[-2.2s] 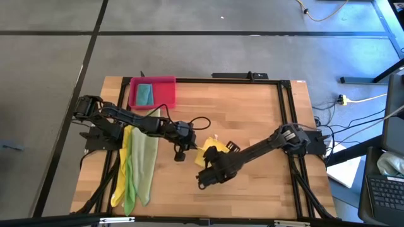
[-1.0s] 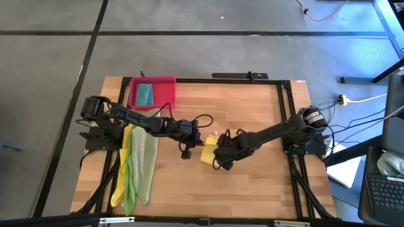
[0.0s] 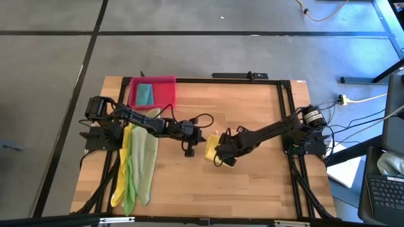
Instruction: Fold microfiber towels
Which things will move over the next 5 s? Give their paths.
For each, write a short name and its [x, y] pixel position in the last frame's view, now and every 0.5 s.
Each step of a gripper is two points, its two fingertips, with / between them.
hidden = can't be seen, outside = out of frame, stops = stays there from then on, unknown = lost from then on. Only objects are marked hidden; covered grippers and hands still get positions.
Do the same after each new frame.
folded yellow towel: [219, 151] [218, 150] [218, 150] [217, 149] [218, 149] [218, 148] [219, 146] [221, 142] stops
robot's left gripper: [206, 141]/[206, 141] [197, 152]/[197, 152] [189, 140]/[189, 140] [188, 142]/[188, 142] [188, 145]/[188, 145] [188, 147]/[188, 147] [188, 147]/[188, 147] [188, 147]/[188, 147] [188, 148]/[188, 148] [188, 148]/[188, 148] [187, 151]/[187, 151]
robot's right gripper: [232, 145]/[232, 145] [231, 145]/[231, 145] [222, 148]/[222, 148] [219, 149]/[219, 148] [224, 146]/[224, 146] [220, 142]/[220, 142] [227, 136]/[227, 136] [227, 130]/[227, 130] [230, 132]/[232, 126] [229, 133]/[232, 127] [234, 145]/[237, 142]

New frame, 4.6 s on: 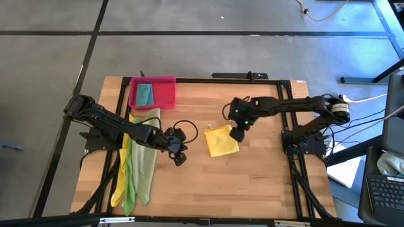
folded yellow towel: [222, 141] [222, 141] [222, 141] [219, 141] [216, 140] [214, 144] [211, 146] [209, 137] [211, 141] [213, 143] [212, 146]
robot's left gripper: [188, 148]/[188, 148] [186, 154]/[186, 154] [185, 159]/[185, 159] [186, 157]/[186, 157] [188, 161]/[188, 161] [189, 157]/[189, 157] [194, 139]/[194, 139] [184, 115]/[184, 115] [184, 117]/[184, 121] [197, 111]/[197, 119] [203, 117]/[201, 124]
robot's right gripper: [232, 138]/[235, 134] [235, 145]/[239, 142] [234, 145]/[239, 143] [232, 145]/[236, 144] [228, 141]/[231, 141] [226, 141]/[226, 141] [222, 151]/[222, 151] [213, 138]/[213, 138] [215, 139]/[215, 139] [218, 144]/[218, 144] [217, 145]/[217, 144]

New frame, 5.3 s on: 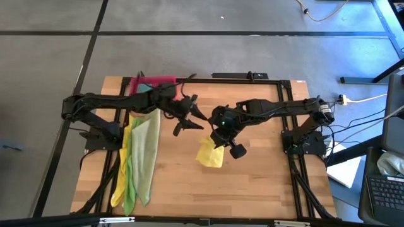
folded yellow towel: [210, 150] [210, 150] [210, 152] [212, 153] [216, 153] [208, 143] [196, 131] [184, 119] [170, 102] [165, 90] [164, 92]
robot's left gripper: [207, 121]/[204, 129] [210, 131]/[205, 138] [214, 138]/[209, 146] [215, 139]/[211, 147] [217, 142]/[214, 149] [214, 149]/[214, 149] [197, 131]/[197, 131] [179, 112]/[179, 112] [165, 96]/[165, 96] [158, 84]/[158, 84] [159, 89]/[159, 89]
robot's right gripper: [215, 148]/[215, 148] [214, 148]/[214, 148] [214, 149]/[213, 149] [213, 149]/[213, 149] [213, 149]/[213, 149] [212, 148]/[212, 147] [210, 136]/[208, 131] [211, 115]/[210, 109] [215, 116]/[214, 110] [215, 111]/[215, 105] [215, 112]/[215, 105]

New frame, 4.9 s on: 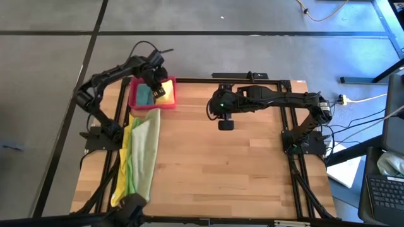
robot's left gripper: [160, 89]/[160, 89] [158, 84]/[158, 85] [151, 83]/[153, 86] [151, 85]/[152, 88] [155, 80]/[157, 83] [152, 82]/[155, 85] [167, 82]/[169, 86] [161, 83]/[163, 86] [156, 80]/[159, 82] [154, 84]/[157, 86] [155, 87]/[157, 90]
robot's right gripper: [215, 112]/[215, 105] [215, 112]/[216, 105] [215, 112]/[216, 105] [214, 112]/[215, 106] [213, 112]/[214, 106] [214, 113]/[215, 106] [210, 106]/[211, 100] [211, 101]/[213, 95] stops

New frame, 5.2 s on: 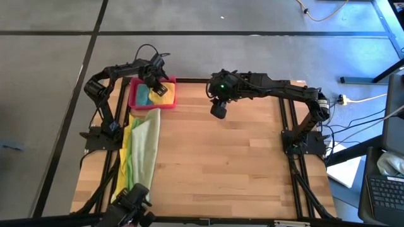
robot's left gripper: [155, 88]/[158, 90] [156, 80]/[159, 83] [155, 76]/[159, 78] [160, 83]/[164, 85] [161, 87]/[165, 89] [156, 97]/[160, 99] [154, 110]/[157, 113] [156, 113]/[158, 117] [144, 124]/[146, 127] [139, 126]/[142, 129] [140, 129]/[143, 131]
robot's right gripper: [211, 102]/[213, 96] [211, 102]/[213, 96] [216, 100]/[217, 95] [217, 101]/[218, 96] [221, 105]/[221, 100] [229, 98]/[229, 93] [225, 91]/[226, 86] [218, 91]/[219, 87] [218, 103]/[220, 98] [221, 112]/[222, 107] [235, 114]/[236, 109]

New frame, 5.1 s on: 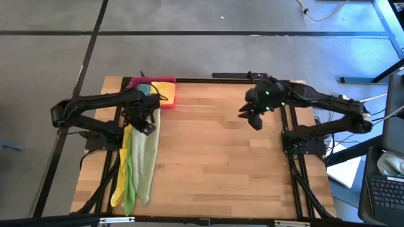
pale green towel: [145, 153] [145, 153] [145, 153] [145, 153] [145, 153] [145, 153] [145, 153] [146, 153] [151, 154] [165, 159] [176, 165]
robot's left gripper: [139, 130]/[142, 133] [134, 124]/[138, 127] [141, 131]/[144, 133] [148, 134]/[148, 134] [145, 127]/[146, 128] [142, 121]/[144, 126] [131, 126]/[136, 131] [135, 132]/[141, 135] [151, 139]/[151, 139] [179, 143]/[179, 143] [195, 149]/[195, 149]
robot's right gripper: [239, 118]/[239, 112] [248, 120]/[249, 114] [248, 120]/[248, 114] [247, 109]/[250, 105] [244, 107]/[247, 104] [241, 114]/[244, 110] [242, 119]/[243, 114] [251, 128]/[252, 123] [264, 122]/[265, 117] [260, 114]/[261, 109] [241, 129]/[240, 124]

